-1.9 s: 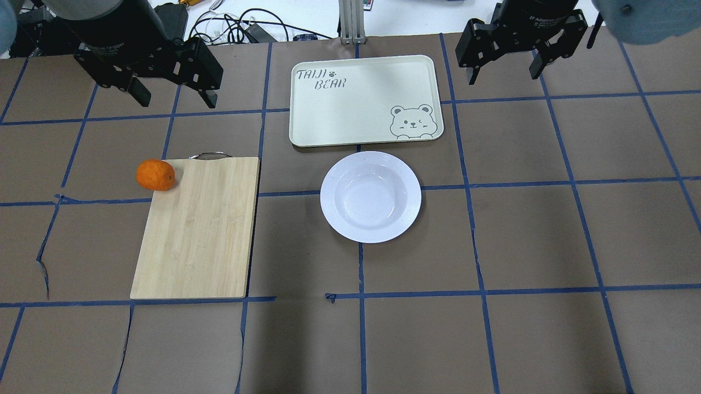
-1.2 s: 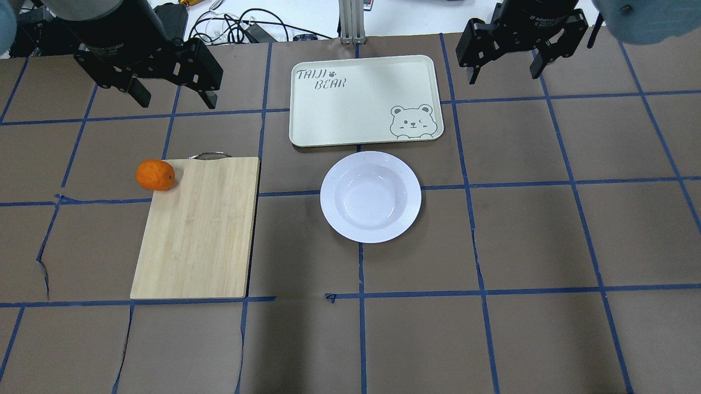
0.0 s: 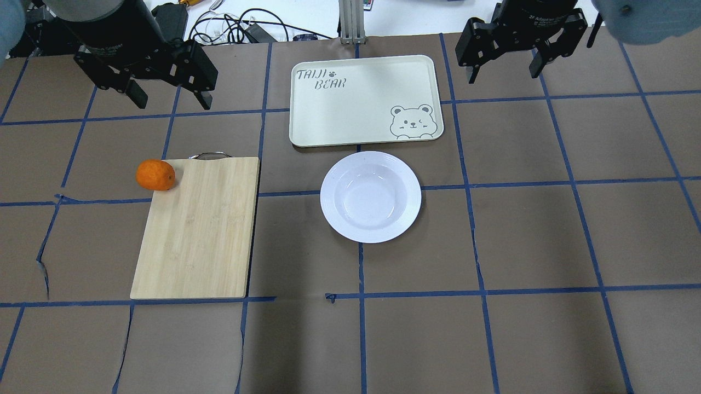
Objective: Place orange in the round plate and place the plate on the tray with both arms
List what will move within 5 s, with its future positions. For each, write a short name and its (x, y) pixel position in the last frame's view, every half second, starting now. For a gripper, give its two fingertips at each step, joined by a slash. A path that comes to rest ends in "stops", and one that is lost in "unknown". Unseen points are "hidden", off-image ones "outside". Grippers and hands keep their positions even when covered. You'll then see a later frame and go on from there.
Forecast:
orange: (156, 175) (156, 175) (156, 175) (156, 175) (156, 175) (180, 169) (209, 162) (238, 155) (297, 168) (341, 193) (370, 209)
robot's left gripper: (148, 105)/(206, 104) (156, 106)/(212, 105) (162, 130)/(209, 129) (135, 145)/(174, 149) (138, 161)/(174, 166) (145, 174)/(178, 179) (150, 171)/(177, 176) (220, 152)/(249, 156) (310, 179)/(341, 176) (353, 207)/(383, 203) (355, 207)/(388, 202)

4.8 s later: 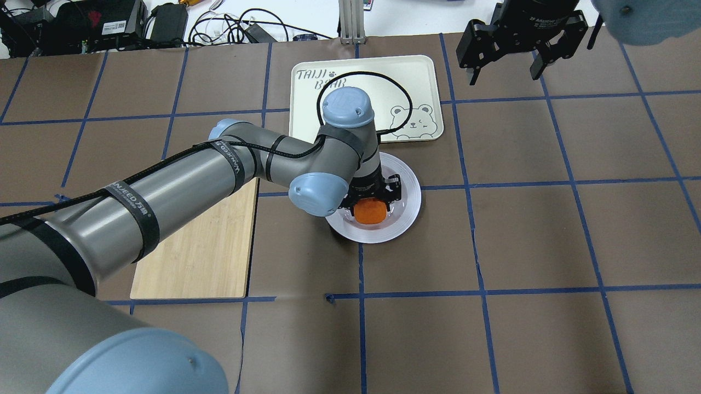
robot's left gripper: (356, 211)/(386, 206) (351, 185)/(390, 177) (313, 146)/(357, 137) (250, 129)/(301, 124) (230, 125)/(284, 126) (184, 122)/(242, 127) (165, 130)/(225, 130) (168, 127)/(228, 124) stops
robot's right gripper: (472, 80)/(530, 76) (473, 82)/(530, 79) (450, 100)/(501, 104) (424, 140)/(466, 147) (409, 164)/(445, 173) (399, 175)/(432, 184) (388, 182)/(419, 192) (387, 187)/(417, 198) (387, 191)/(416, 202) (387, 194)/(414, 203) (391, 197)/(408, 203)

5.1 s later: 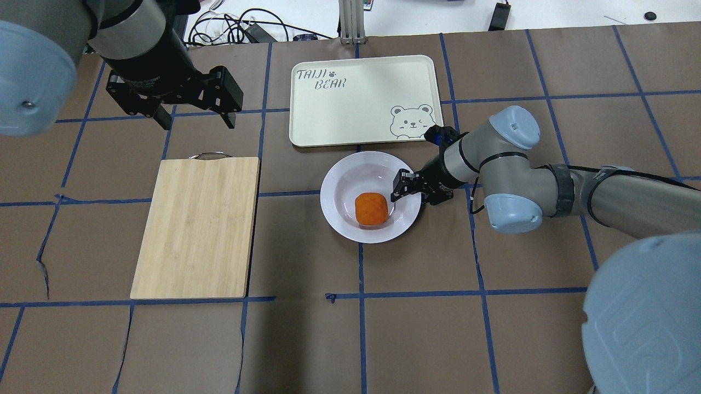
orange: (371, 208) (371, 208) (371, 207) (370, 189) (369, 171) (366, 110) (366, 98) stops
white round plate: (370, 197) (369, 197) (369, 196) (369, 178) (369, 161) (367, 99) (366, 88) stops
robot's left gripper: (171, 125)/(230, 123) (171, 124)/(229, 122) (170, 124)/(229, 122) (171, 123)/(230, 121) (171, 123)/(229, 121) (171, 123)/(229, 121) (171, 123)/(229, 120) (173, 122)/(231, 120) (171, 121)/(230, 119) (151, 107)/(209, 109) (131, 106)/(189, 105)
robot's right gripper: (391, 198)/(406, 203) (394, 200)/(403, 203) (397, 200)/(400, 201) (398, 185)/(400, 186) (398, 150)/(400, 151) (395, 95)/(397, 96) (393, 93)/(394, 95) (392, 94)/(399, 98) (411, 66)/(442, 76) (462, 54)/(506, 57) (477, 80)/(535, 77)

